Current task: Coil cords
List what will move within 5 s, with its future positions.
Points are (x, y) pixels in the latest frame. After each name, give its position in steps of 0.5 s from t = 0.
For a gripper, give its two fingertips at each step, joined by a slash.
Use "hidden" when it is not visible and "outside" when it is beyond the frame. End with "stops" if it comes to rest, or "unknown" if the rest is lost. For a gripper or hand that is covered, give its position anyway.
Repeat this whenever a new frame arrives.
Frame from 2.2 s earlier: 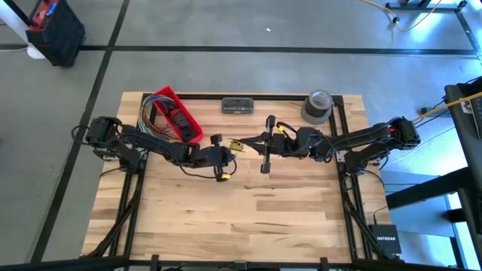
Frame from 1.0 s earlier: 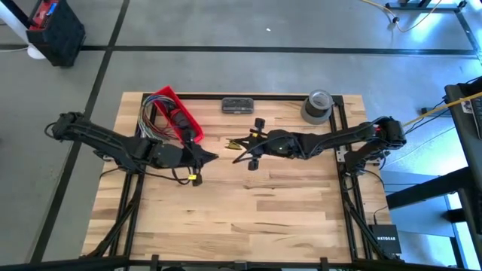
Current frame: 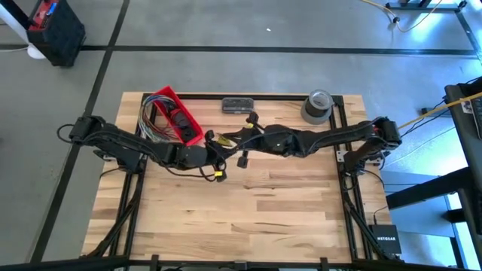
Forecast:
yellow wire spool: (226, 140) (230, 139) (230, 136) (240, 130) (246, 141) (245, 145) (243, 142) (236, 141) (228, 140) stops
robot's left gripper: (236, 153)/(236, 153) (236, 152)/(236, 152) (235, 153)/(235, 153) (235, 153)/(235, 153) (227, 150)/(227, 150) (216, 141)/(216, 141) (216, 138)/(216, 138) (229, 155)/(229, 155) (235, 153)/(235, 153) (236, 150)/(236, 150) (238, 150)/(238, 150)
robot's right gripper: (224, 136)/(224, 135) (232, 133)/(232, 133) (233, 130)/(233, 130) (244, 124)/(244, 124) (246, 135)/(246, 134) (244, 140)/(244, 140) (240, 138)/(240, 138) (227, 131)/(227, 131) (221, 133)/(221, 133) stops

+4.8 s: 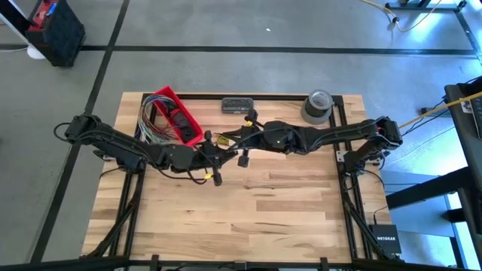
yellow wire spool: (223, 139) (227, 142) (227, 139) (233, 146) (238, 152) (243, 157) (245, 157) (246, 158) (246, 159) (244, 161) (243, 163)
robot's left gripper: (238, 151)/(238, 151) (238, 148)/(238, 149) (242, 151)/(242, 152) (240, 152)/(240, 152) (232, 148)/(232, 149) (231, 147)/(232, 147) (233, 149)/(233, 149) (234, 150)/(234, 150) (232, 150)/(232, 153) (240, 157)/(240, 163) (238, 159)/(238, 161)
robot's right gripper: (223, 136)/(223, 136) (225, 139)/(225, 139) (224, 136)/(224, 136) (230, 135)/(230, 135) (240, 144)/(240, 144) (250, 158)/(250, 158) (251, 158)/(251, 158) (252, 157)/(252, 157) (252, 157)/(252, 157) (251, 159)/(251, 159) (247, 161)/(247, 161)

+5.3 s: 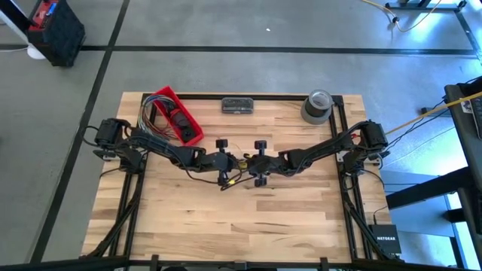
yellow wire spool: (242, 163) (240, 163) (232, 159) (228, 156) (225, 154) (227, 156) (227, 154) (228, 148) (223, 152) (217, 138) (219, 140)
robot's left gripper: (238, 160)/(238, 161) (237, 161)/(237, 161) (232, 160)/(232, 160) (224, 161)/(224, 161) (220, 151)/(220, 151) (221, 153)/(221, 153) (222, 150)/(222, 150) (222, 148)/(222, 148) (217, 150)/(217, 150) (209, 132)/(209, 132) (214, 136)/(214, 136)
robot's right gripper: (247, 162)/(247, 162) (244, 163)/(244, 162) (243, 161)/(243, 159) (252, 154)/(253, 147) (240, 158)/(241, 151) (237, 153)/(239, 146) (235, 156)/(235, 155) (239, 167)/(239, 166) (259, 140)/(259, 139) (241, 183)/(241, 183) (246, 166)/(247, 160)

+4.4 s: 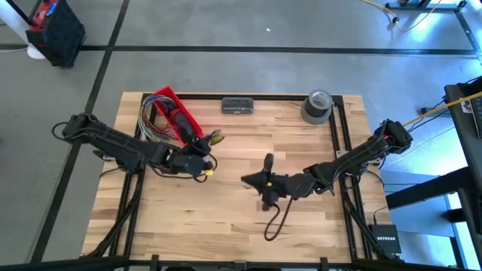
yellow wire spool: (216, 138) (218, 140) (220, 142) (222, 146) (225, 154) (227, 162) (229, 161) (231, 158) (233, 154) (229, 157) (224, 148)
robot's left gripper: (211, 136)/(211, 136) (211, 133)/(211, 133) (216, 139)/(216, 139) (218, 145)/(218, 145) (221, 156)/(221, 156) (222, 159)/(222, 159) (222, 159)/(222, 159) (223, 153)/(223, 153) (227, 151)/(227, 151) (223, 156)/(223, 156) (219, 145)/(219, 145)
robot's right gripper: (242, 177)/(242, 177) (244, 169)/(244, 166) (255, 163)/(256, 155) (256, 148)/(259, 140) (248, 159)/(250, 150) (241, 172)/(241, 163) (240, 175)/(239, 169) (235, 180)/(235, 180) (243, 173)/(243, 173) (256, 149)/(256, 149) (249, 173)/(249, 173)

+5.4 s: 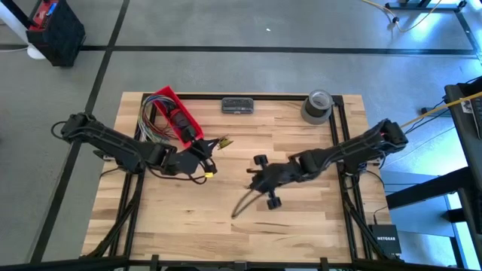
yellow wire spool: (224, 142) (222, 146) (220, 150) (218, 155) (218, 161) (219, 166) (220, 163) (225, 153) (221, 159) (212, 156) (207, 139)
robot's left gripper: (218, 139)/(218, 139) (217, 147)/(217, 147) (213, 148)/(214, 148) (213, 151)/(213, 152) (215, 160)/(215, 161) (215, 161)/(215, 161) (215, 160)/(215, 161) (220, 148)/(220, 148) (217, 156)/(217, 156) (205, 153)/(206, 153) (198, 129)/(198, 130)
robot's right gripper: (249, 188)/(249, 187) (264, 157)/(264, 157) (269, 145)/(269, 144) (257, 151)/(257, 149) (249, 159)/(250, 152) (235, 161)/(235, 156) (236, 160)/(236, 159) (231, 174)/(231, 174) (247, 153)/(247, 152) (259, 142)/(259, 142) (249, 174)/(249, 174)

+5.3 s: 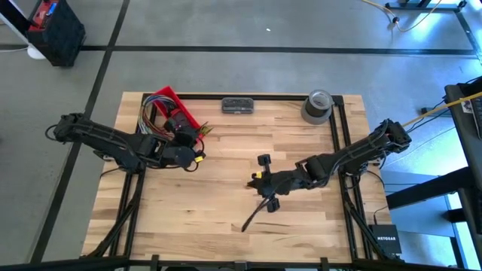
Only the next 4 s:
yellow wire spool: (205, 129) (207, 133) (209, 137) (214, 141) (220, 147) (224, 149) (225, 149) (226, 150) (221, 152)
robot's left gripper: (199, 128)/(199, 128) (200, 129)/(201, 130) (203, 135)/(203, 135) (206, 136)/(206, 136) (215, 144)/(215, 144) (216, 145)/(216, 146) (218, 143)/(218, 144) (220, 144)/(220, 145) (213, 150)/(213, 151)
robot's right gripper: (248, 185)/(248, 185) (255, 187)/(254, 180) (264, 159)/(266, 152) (237, 159)/(239, 152) (233, 161)/(235, 153) (234, 158)/(234, 157) (231, 172)/(231, 172) (227, 178)/(227, 178) (247, 147)/(247, 147)

